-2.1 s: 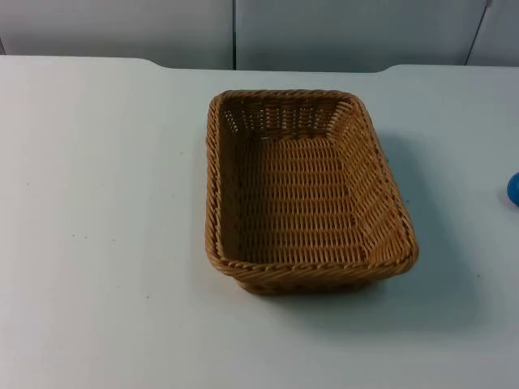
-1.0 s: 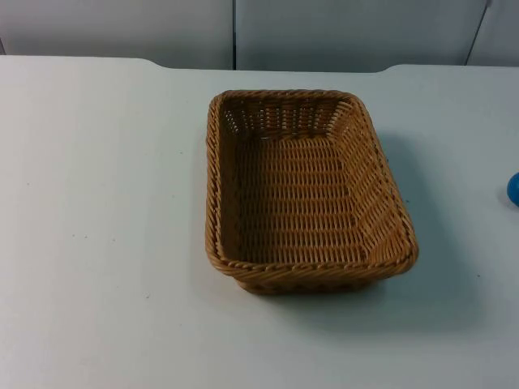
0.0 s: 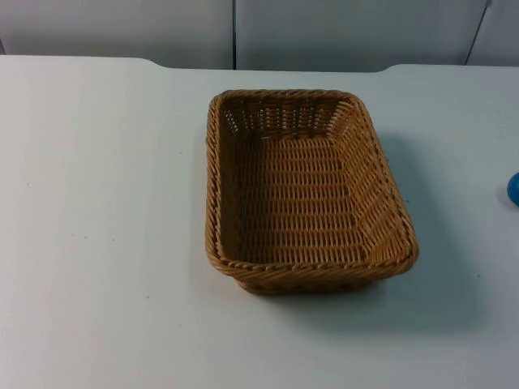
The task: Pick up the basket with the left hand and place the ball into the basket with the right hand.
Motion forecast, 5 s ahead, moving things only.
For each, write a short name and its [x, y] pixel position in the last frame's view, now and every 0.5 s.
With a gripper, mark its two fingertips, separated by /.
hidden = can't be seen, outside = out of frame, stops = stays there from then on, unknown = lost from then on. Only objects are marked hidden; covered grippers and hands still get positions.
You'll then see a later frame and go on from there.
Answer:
brown wicker basket: [307, 192] [307, 192] [307, 192] [307, 192] [307, 192] [307, 192] [307, 192] [307, 193] [309, 196] [301, 194] [284, 183]
left gripper: outside outside outside outside [144, 132]/[213, 116] [188, 189]/[259, 176] [204, 202]/[268, 181] [220, 204]/[255, 192] [231, 199]/[245, 197] [221, 198]/[235, 196] [195, 191]/[211, 189]

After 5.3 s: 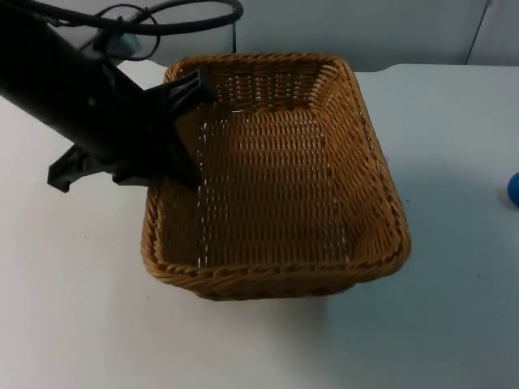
brown wicker basket: [274, 177] [272, 183] [269, 190] stops
left gripper: [179, 187]/[196, 185] [174, 192]/[192, 189] [168, 196]/[187, 193] stops
right gripper: outside outside outside outside outside outside outside [499, 140]/[517, 147] [492, 163]/[517, 170] [485, 187]/[517, 193] [496, 199]/[517, 203]

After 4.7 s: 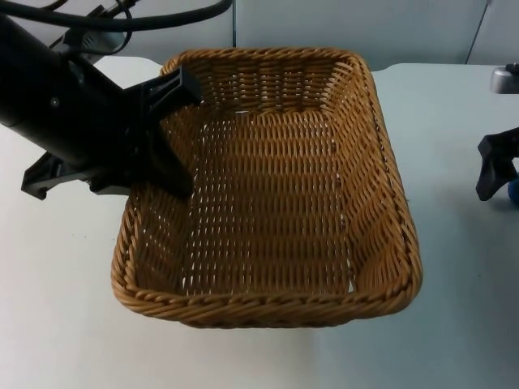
blue ball: [516, 190] [516, 193] [517, 194] hidden hidden [324, 50] [311, 71] [290, 106] [269, 141] [255, 151] [253, 153]
right gripper: [482, 196]/[517, 203] [498, 200]/[517, 204] [500, 201]/[517, 205] outside outside [285, 60]/[308, 66] [275, 76]/[305, 78] [258, 104]/[300, 97] [241, 131]/[294, 116] [241, 100]/[297, 87] [291, 4]/[321, 10]

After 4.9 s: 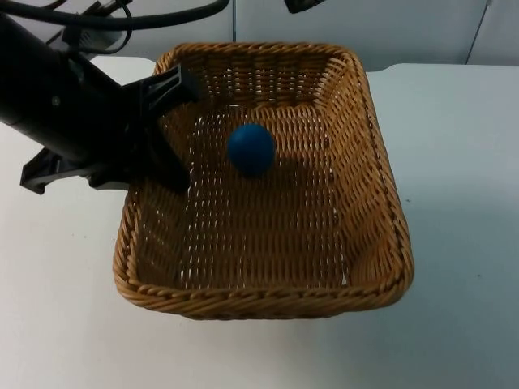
brown wicker basket: [261, 182] [285, 205] [346, 208] [354, 229] stops
blue ball: [251, 149] [265, 171] [321, 181] [318, 203] stops
left gripper: [165, 191]/[185, 188] [187, 210]/[204, 207] [253, 216]/[267, 213] [262, 238]/[279, 233] [257, 243]/[290, 229] outside outside outside outside outside outside
right gripper: [264, 0]/[294, 9] [401, 20]/[430, 16] outside outside outside outside outside outside outside outside outside

